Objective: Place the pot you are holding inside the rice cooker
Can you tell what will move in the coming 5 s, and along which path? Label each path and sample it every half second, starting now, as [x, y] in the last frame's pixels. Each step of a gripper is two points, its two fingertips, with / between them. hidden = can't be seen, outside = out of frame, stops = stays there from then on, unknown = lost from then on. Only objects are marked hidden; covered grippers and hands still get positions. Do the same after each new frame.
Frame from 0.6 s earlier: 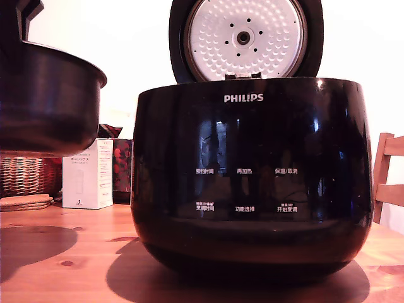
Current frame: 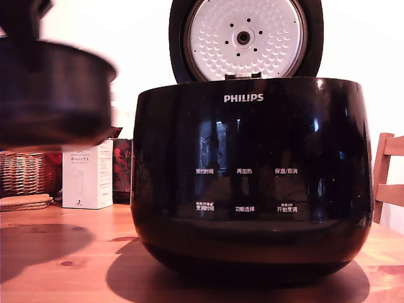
black inner pot: [39, 94] [103, 59] [167, 24] [221, 33] [240, 44] [243, 71] [246, 91] [248, 100] [248, 110] [247, 122] [247, 122]
black robot gripper: [34, 72]/[37, 65] outside outside outside outside outside [213, 79]/[219, 71] [218, 79]/[224, 72] [224, 80]/[232, 75] [217, 74]/[226, 70] [211, 35]/[218, 32]

